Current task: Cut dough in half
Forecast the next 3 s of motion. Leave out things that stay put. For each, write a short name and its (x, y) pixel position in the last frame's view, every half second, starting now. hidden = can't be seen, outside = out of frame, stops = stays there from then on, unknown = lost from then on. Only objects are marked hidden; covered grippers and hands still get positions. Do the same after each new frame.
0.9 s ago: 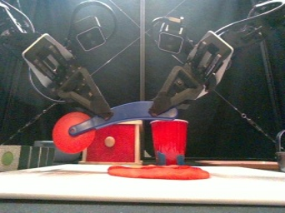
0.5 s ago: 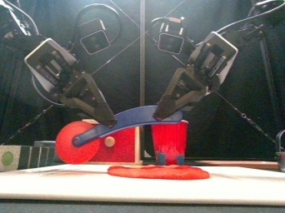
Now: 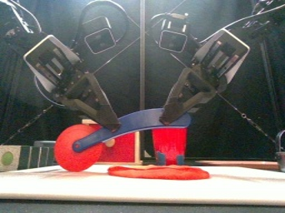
pizza cutter with red wheel and blue handle: (115, 134) (121, 136) (130, 138) (150, 140) (177, 141) (203, 141) (217, 142)
robot's left gripper: (100, 108) (100, 109) (115, 114) (133, 119) (157, 123) (186, 131) (206, 133)
robot's right gripper: (171, 105) (174, 107) (188, 118) (206, 124) (228, 121) (251, 123) (269, 119)

